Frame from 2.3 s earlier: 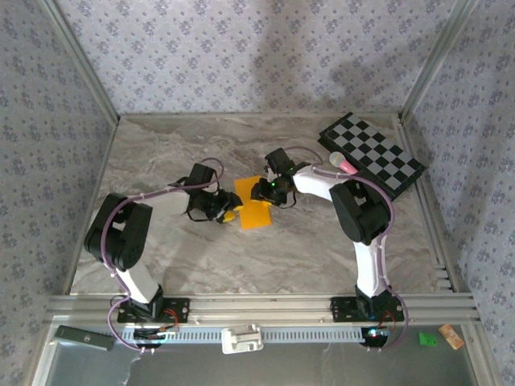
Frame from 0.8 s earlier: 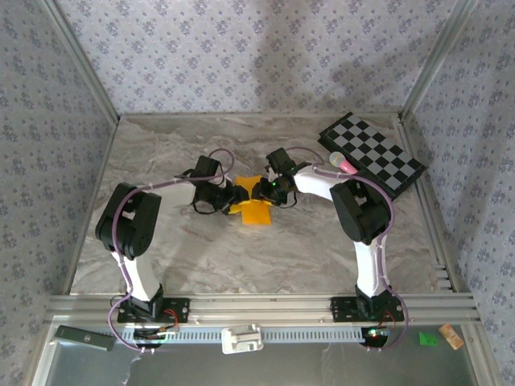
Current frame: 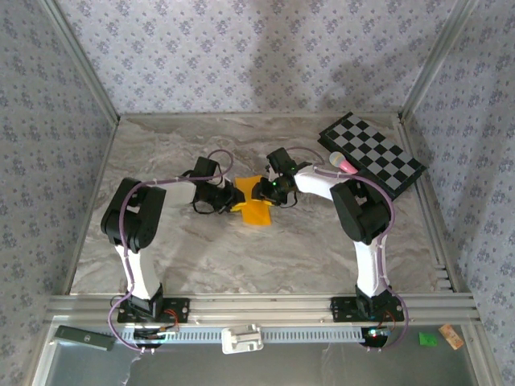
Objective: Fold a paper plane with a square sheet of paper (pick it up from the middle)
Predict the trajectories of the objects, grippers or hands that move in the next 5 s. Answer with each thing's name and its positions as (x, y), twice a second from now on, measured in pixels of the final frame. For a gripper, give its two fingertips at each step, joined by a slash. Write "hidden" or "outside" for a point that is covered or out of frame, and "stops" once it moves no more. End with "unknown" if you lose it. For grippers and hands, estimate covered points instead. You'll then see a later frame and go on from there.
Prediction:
robot's left gripper: (244, 205)/(247, 203) (245, 202)/(245, 202) (246, 196)/(246, 196) (248, 196)/(248, 195) (248, 197)/(248, 197) (247, 199)/(248, 197) (232, 196)/(238, 191) (248, 196)/(251, 194) (248, 197)/(249, 196) (249, 197)/(249, 196) (251, 192)/(253, 192)
robot's right gripper: (255, 198)/(264, 201) (260, 190)/(276, 190) (253, 218)/(266, 204) (253, 216)/(263, 201) (255, 209)/(261, 200) (253, 211)/(256, 207) (248, 217)/(248, 216) (247, 220)/(247, 220) (253, 211)/(253, 211) (261, 207)/(261, 207) (261, 207)/(261, 207)

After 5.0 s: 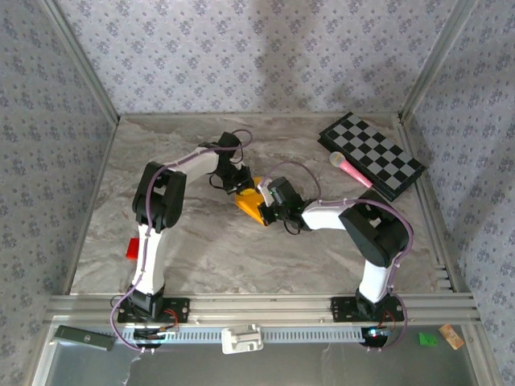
robot's left gripper: (251, 193)/(253, 192) (247, 191)/(248, 191) (248, 192)/(248, 192) (248, 192)/(248, 192) (248, 193)/(248, 193) (247, 189)/(250, 188) (246, 197)/(249, 194) (251, 203)/(251, 202) (251, 205)/(251, 205) (250, 208)/(251, 207) (250, 210)/(250, 209)

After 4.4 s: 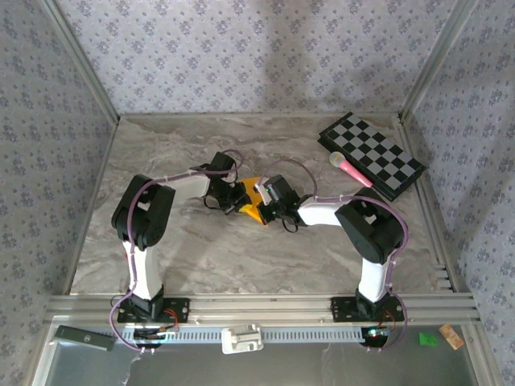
robot's left gripper: (250, 208)/(251, 207) (250, 209)/(250, 209) (250, 210)/(250, 210) (244, 199)/(245, 197) (241, 195)/(241, 194) (241, 195)/(241, 195) (242, 191)/(243, 191) (249, 200)/(251, 199) (252, 206)/(253, 205) (251, 209)/(251, 209) (250, 210)/(250, 210)

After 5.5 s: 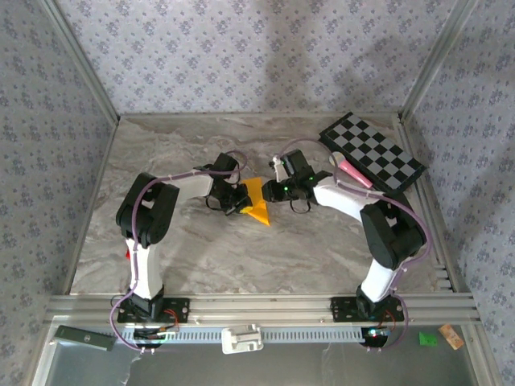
robot's right gripper: (264, 194)/(269, 193) (258, 218)/(259, 218) (259, 216)/(259, 216) (260, 218)/(260, 218) (258, 222)/(258, 222) (260, 219)/(260, 219) (261, 219)/(261, 219) (261, 220)/(261, 220) (261, 220)/(261, 220) stops

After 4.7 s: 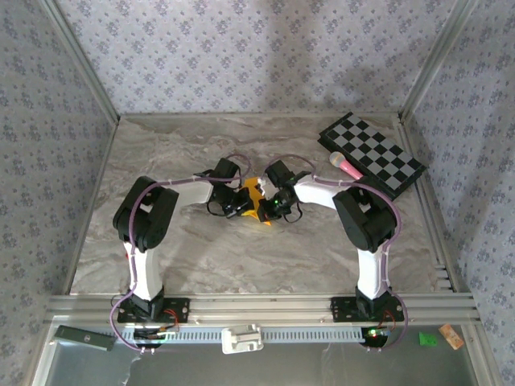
robot's left gripper: (252, 211)/(252, 211) (252, 212)/(252, 212) (252, 212)/(252, 212) (252, 212)/(252, 212) (252, 211)/(252, 211) (253, 210)/(253, 210) (255, 210)/(255, 210) (242, 206)/(242, 206) (232, 190)/(234, 189) (249, 207)/(250, 206) (243, 208)/(243, 208)
robot's right gripper: (260, 220)/(261, 220) (257, 215)/(257, 215) (259, 218)/(259, 218) (270, 226)/(270, 226) (264, 216)/(264, 216) stops

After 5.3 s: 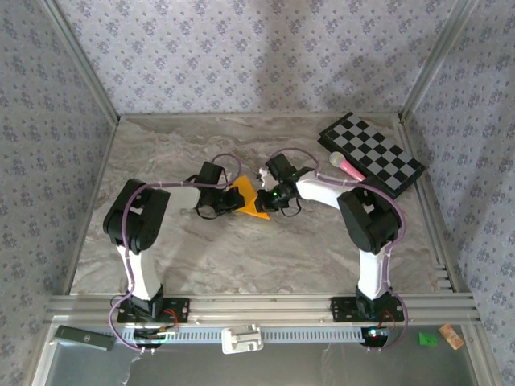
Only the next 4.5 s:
robot's left gripper: (244, 206)/(244, 206) (246, 205)/(246, 205) (246, 203)/(248, 202) (234, 191)/(242, 185) (233, 202)/(237, 197) (234, 206)/(238, 201) (238, 201)/(240, 199) (241, 197)/(244, 194) stops
robot's right gripper: (257, 210)/(258, 210) (257, 214)/(257, 214) (273, 220)/(273, 220) (256, 197)/(258, 197) (257, 202)/(259, 202) (258, 202)/(260, 202) (259, 202)/(260, 202) (259, 202)/(260, 202) (259, 202)/(260, 202) (261, 191)/(271, 188)

